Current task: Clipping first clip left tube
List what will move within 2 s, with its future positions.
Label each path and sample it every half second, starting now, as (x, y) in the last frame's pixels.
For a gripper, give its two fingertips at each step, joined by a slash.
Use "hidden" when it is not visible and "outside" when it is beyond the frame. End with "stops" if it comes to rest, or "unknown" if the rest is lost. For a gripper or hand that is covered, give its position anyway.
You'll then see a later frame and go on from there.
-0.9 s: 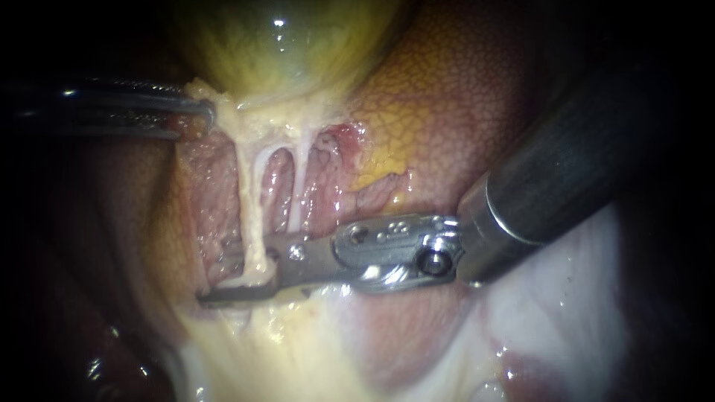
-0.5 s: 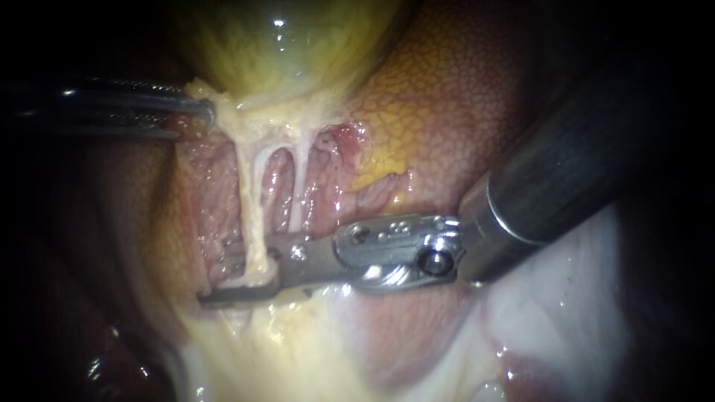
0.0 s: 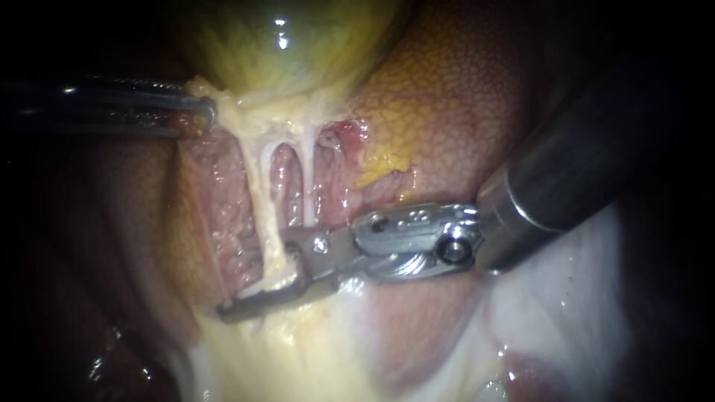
white surgical clip: (269, 270) (297, 276) (295, 295) (287, 314) (278, 315)
thick cream-colored tube: (266, 216) (278, 218) (280, 224) (278, 232) (276, 231)
right gripper: (240, 245)/(219, 314) (249, 261)/(264, 327) (241, 284)/(276, 354) (230, 306)/(271, 372) (229, 325)/(240, 347)

